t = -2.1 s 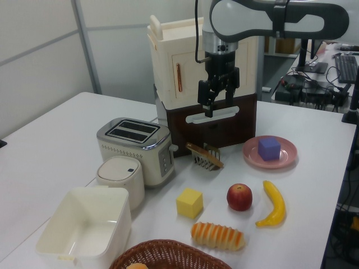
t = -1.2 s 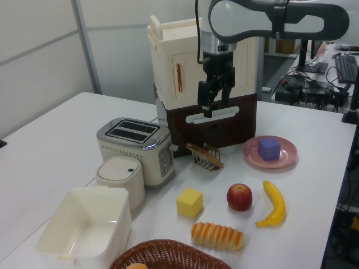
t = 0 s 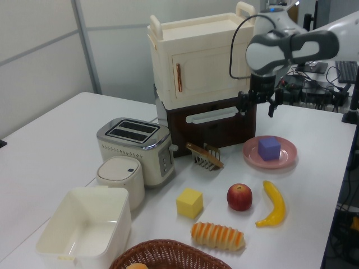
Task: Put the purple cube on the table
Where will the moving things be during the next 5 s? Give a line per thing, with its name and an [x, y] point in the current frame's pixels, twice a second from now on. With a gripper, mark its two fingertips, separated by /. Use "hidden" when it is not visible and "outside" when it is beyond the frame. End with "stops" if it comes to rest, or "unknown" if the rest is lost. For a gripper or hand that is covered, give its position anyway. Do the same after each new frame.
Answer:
gripper: [270, 115]/[246, 119] [276, 123]/[252, 127] [280, 132]/[257, 138] [281, 135]/[259, 142] [286, 136]/[264, 143] [285, 138]/[263, 145] [283, 138]/[262, 145] [283, 137]/[261, 144] [283, 135]/[262, 141] [284, 135]/[263, 142] [277, 138]/[256, 145]

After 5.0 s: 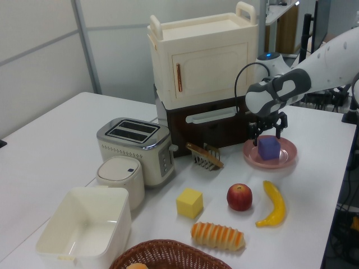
purple cube: [269, 149] [269, 149] [269, 148] [266, 148] [250, 150] [233, 153] [230, 151] [219, 157] [217, 167] [226, 176] [225, 175]
pink plate: [270, 152] [270, 152] [270, 152] [270, 152] [262, 155] [249, 160] stops
gripper: [278, 138]/[257, 145] [278, 141]/[257, 148] [279, 141]/[260, 148] [277, 143]/[263, 148] [247, 149]/[233, 154] [242, 147]/[229, 152] [236, 147]/[222, 152] [225, 153]/[211, 158] [220, 160]/[207, 167] [225, 160]/[204, 170] [225, 148]/[203, 158]

